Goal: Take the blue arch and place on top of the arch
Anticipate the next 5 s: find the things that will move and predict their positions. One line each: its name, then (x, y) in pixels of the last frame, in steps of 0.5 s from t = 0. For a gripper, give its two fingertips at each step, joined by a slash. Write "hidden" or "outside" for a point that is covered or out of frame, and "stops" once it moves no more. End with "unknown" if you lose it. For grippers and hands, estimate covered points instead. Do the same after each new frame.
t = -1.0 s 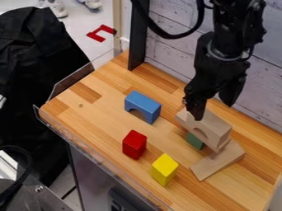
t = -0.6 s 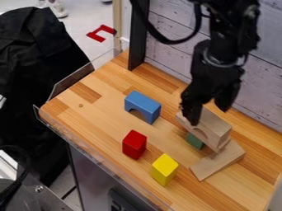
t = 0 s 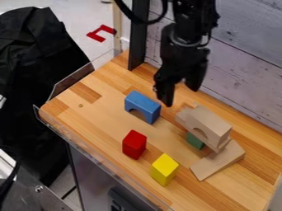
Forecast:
blue arch block: (143, 107) (143, 107) (143, 107) (143, 106) (144, 105) (148, 99) (157, 75) (179, 76) (200, 80) (210, 88) (212, 100)
black robot gripper: (168, 105)/(195, 90) (147, 101)/(169, 86) (135, 97)/(155, 82) (137, 107)/(156, 92) (138, 108)/(154, 96) (142, 104)/(154, 94) (151, 82)/(163, 72) (172, 83)/(187, 71) (191, 87)/(208, 75) (201, 94)/(219, 81) (203, 105)/(221, 93)

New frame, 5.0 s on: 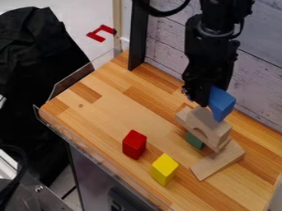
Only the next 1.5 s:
blue arch block: (212, 100) (215, 105) (218, 108) (219, 110)
black robot gripper: (203, 105)/(221, 93) (208, 110)/(224, 97) (210, 114)/(227, 101) (212, 116)/(228, 103)

